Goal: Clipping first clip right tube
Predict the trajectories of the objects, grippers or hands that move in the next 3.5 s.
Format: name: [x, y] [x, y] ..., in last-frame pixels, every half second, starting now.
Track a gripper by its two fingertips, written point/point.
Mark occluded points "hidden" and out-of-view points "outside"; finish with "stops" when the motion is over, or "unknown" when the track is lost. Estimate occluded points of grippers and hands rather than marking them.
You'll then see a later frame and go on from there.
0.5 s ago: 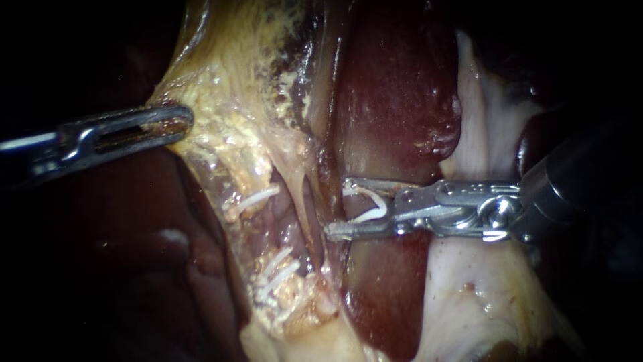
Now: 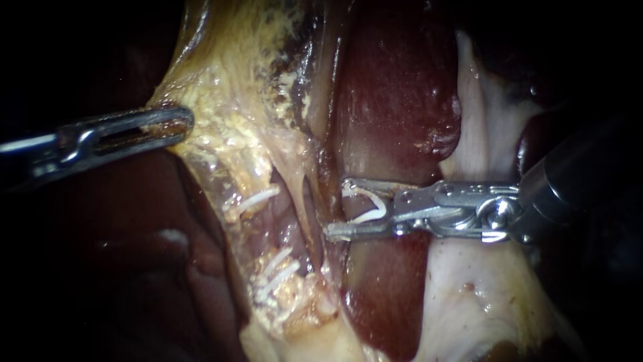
white surgical clip: [366, 205] [358, 227] [350, 248] [337, 252] [326, 257] [320, 272] [314, 287] [310, 296]
thin tissue tube: [305, 223] [305, 223] [305, 223] [304, 225] [303, 227] [301, 230] [299, 233] [297, 234]
right gripper: [325, 232]/[343, 185] [317, 255]/[333, 205] [310, 277]/[323, 225] [300, 280]/[312, 229] [292, 285]/[303, 236] [286, 300]/[296, 252] [281, 315]/[289, 269] [277, 324]/[285, 279]

